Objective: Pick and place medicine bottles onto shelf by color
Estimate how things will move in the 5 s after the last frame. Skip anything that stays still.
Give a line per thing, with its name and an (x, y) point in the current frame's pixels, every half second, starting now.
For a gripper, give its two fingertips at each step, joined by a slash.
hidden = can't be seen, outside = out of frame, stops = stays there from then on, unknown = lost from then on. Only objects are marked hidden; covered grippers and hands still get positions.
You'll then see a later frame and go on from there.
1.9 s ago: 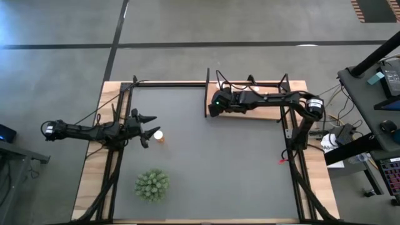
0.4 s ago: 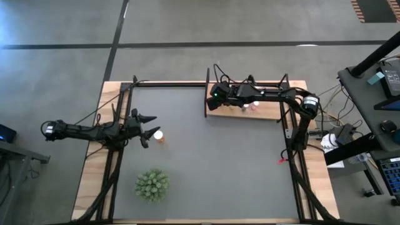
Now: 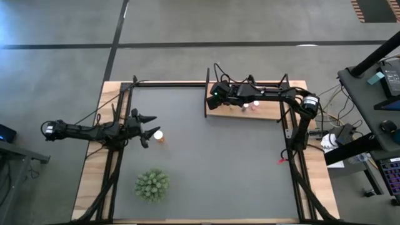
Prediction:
robot's right gripper: (216, 97)/(222, 95) (216, 98)/(222, 95) (215, 97)/(222, 95) (215, 97)/(222, 95) (215, 97)/(222, 95) (215, 98)/(223, 95) (213, 98)/(225, 94) (216, 99)/(228, 95) (217, 115)/(229, 108) (230, 126)/(238, 118) (237, 132)/(242, 123)

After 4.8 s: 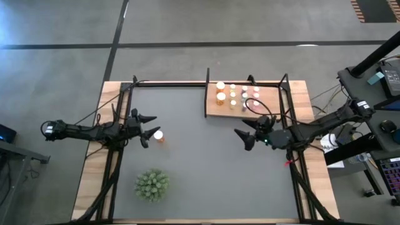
robot's left gripper: (156, 118)/(159, 127) (156, 118)/(159, 127) (156, 118)/(159, 127) (156, 118)/(159, 128) (148, 108)/(153, 117) (147, 105)/(151, 112) (152, 104)/(158, 108) (162, 108)/(170, 112) (167, 111)/(174, 115) (161, 119)/(170, 122) (156, 124)/(170, 128)

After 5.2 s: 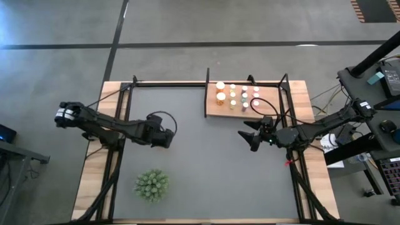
orange pill bottle with white cap: hidden (159, 137) (159, 137) (160, 137) (164, 136) (170, 133) (192, 129) (202, 127) (212, 125) (219, 123) hidden
robot's left gripper: (156, 125)/(169, 129) (156, 131)/(169, 136) (158, 133)/(169, 139) (160, 132)/(169, 137) (166, 132)/(171, 136) (172, 127)/(177, 131) (192, 124)/(197, 127) (210, 122)/(216, 126) (219, 117)/(224, 120) stops

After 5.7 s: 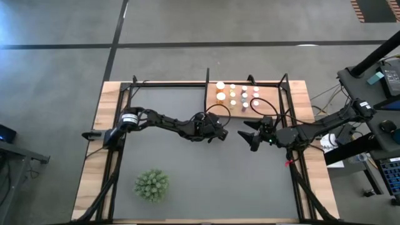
robot's left gripper: (215, 119)/(221, 122) (214, 119)/(223, 124) (207, 118)/(217, 126) (185, 119)/(190, 131) (168, 121)/(170, 134) (170, 122)/(172, 136) (173, 127)/(174, 140) (170, 125)/(171, 139) (154, 113)/(157, 127) (136, 106)/(139, 120) (137, 106)/(140, 120)

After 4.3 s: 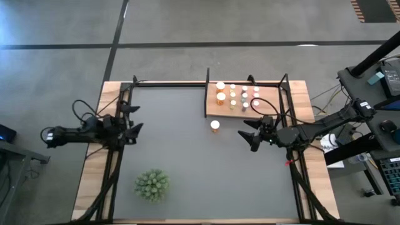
robot's left gripper: (142, 108)/(145, 123) (135, 105)/(138, 120) (139, 106)/(142, 121) (142, 108)/(145, 122) stops
robot's right gripper: (239, 131)/(244, 121) (239, 131)/(243, 121) (229, 133)/(233, 124) (214, 129)/(224, 124) (211, 126)/(224, 125) (213, 131)/(227, 132) (210, 132)/(224, 130) (209, 128)/(222, 126) (210, 127)/(218, 127) (210, 126)/(217, 126) (215, 117)/(222, 117)

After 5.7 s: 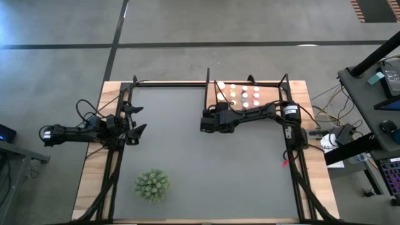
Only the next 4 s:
robot's right gripper: (217, 109)/(223, 110) (216, 107)/(223, 107) (216, 106)/(223, 107) (216, 106)/(223, 106) (214, 108)/(227, 108) (215, 109)/(228, 109) (214, 117)/(228, 116) (216, 131)/(227, 124) (220, 138)/(220, 125)

